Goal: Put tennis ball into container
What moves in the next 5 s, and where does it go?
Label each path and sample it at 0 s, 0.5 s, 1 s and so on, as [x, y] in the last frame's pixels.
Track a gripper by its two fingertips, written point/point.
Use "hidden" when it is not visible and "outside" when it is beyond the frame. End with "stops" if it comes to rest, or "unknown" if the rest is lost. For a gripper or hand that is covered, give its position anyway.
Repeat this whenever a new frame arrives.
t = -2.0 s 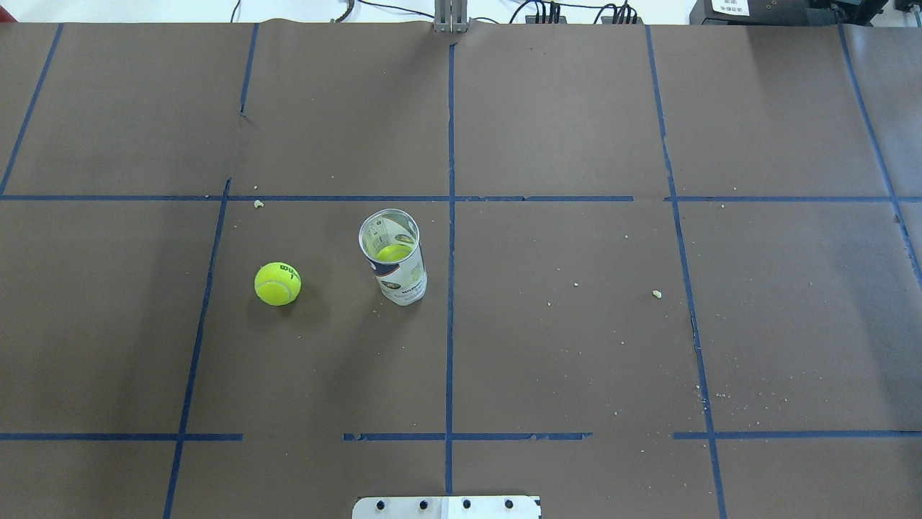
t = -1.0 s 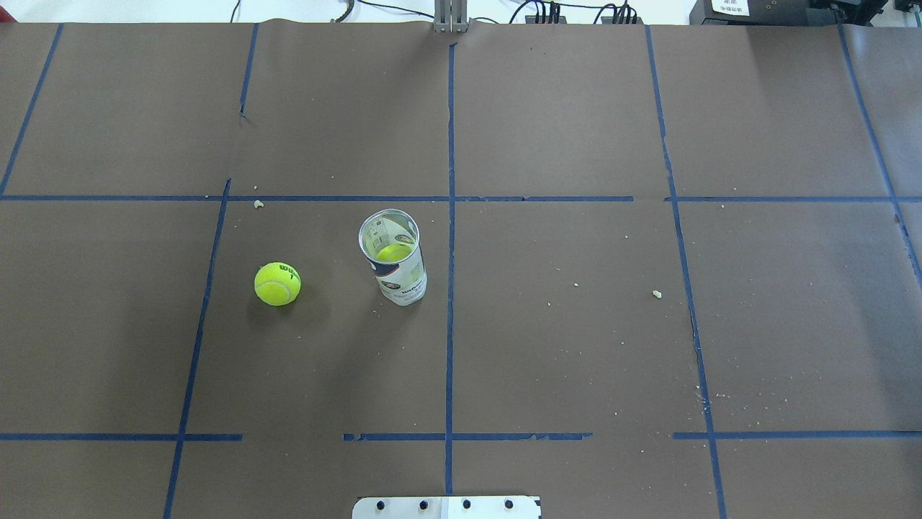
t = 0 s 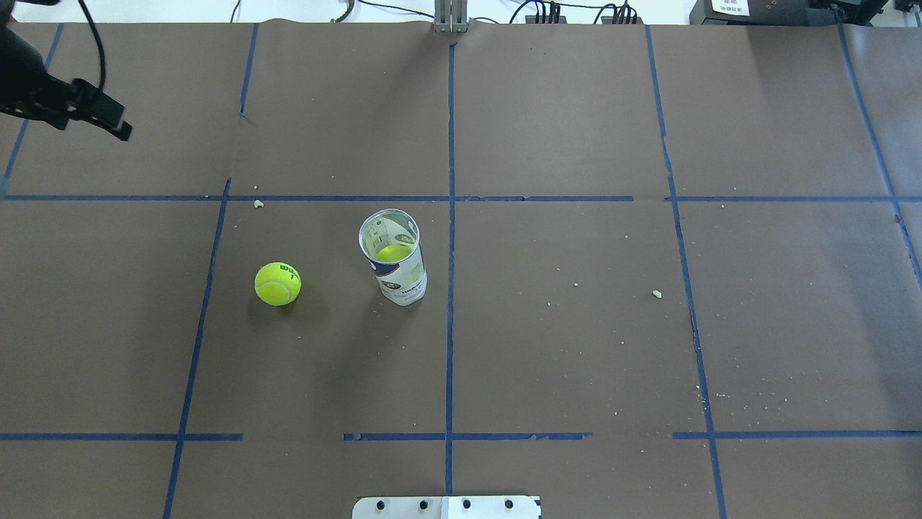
yellow tennis ball: [277, 284] [277, 284] [277, 284] [277, 284] [277, 284] [277, 284] [268, 273] [238, 232] [208, 190] [230, 179] [296, 192]
robot's left gripper: [68, 124]/[126, 135] [188, 202]/[247, 205] [227, 242]/[283, 242] [242, 264]/[297, 263] [245, 273]/[299, 273] [250, 281]/[303, 281] [254, 285]/[304, 286] [259, 274]/[295, 274] [192, 207]/[236, 204] [178, 174]/[230, 169] [255, 187]/[309, 176]

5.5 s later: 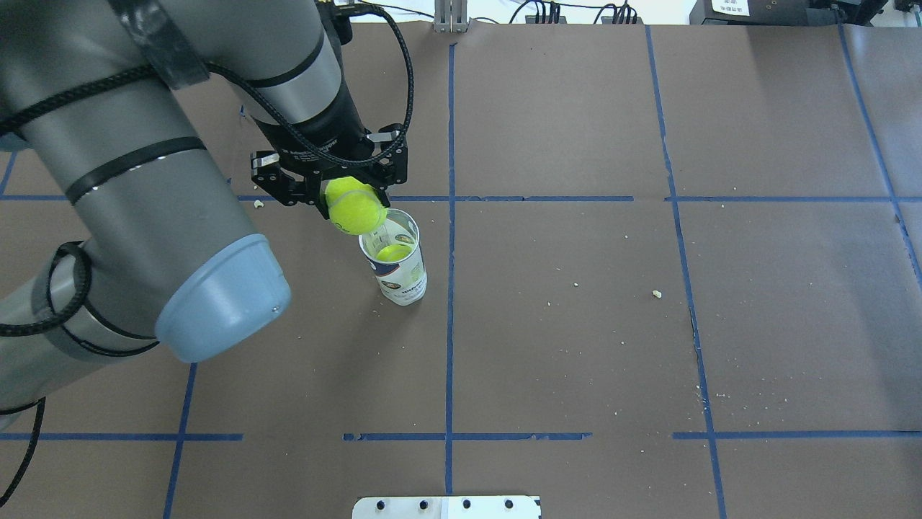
yellow tennis ball: [356, 205] [369, 205] [382, 205] [381, 214] [377, 219] [383, 227] [390, 241] stops
robot's left gripper: [331, 212]/[383, 202] [358, 210]/[405, 202] [359, 213]/[405, 205] [360, 220]/[406, 212] [354, 225]/[400, 217] [357, 226]/[406, 218] [346, 224]/[416, 213] [345, 223]/[415, 212] [297, 206]/[368, 205] [140, 103]/[207, 120] outside/[8, 99]

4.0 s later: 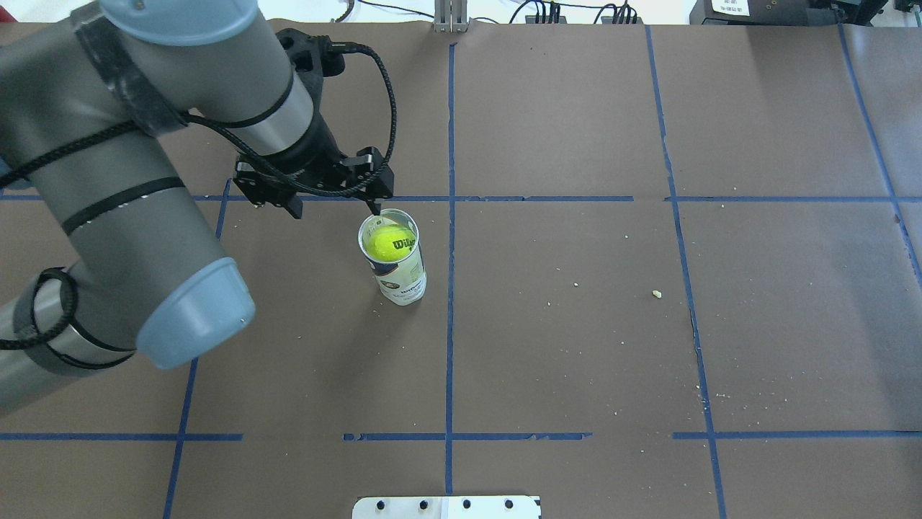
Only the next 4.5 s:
robot's left gripper: [305, 212]/[376, 209] [158, 110]/[225, 126] outside/[25, 97] outside outside outside outside stops

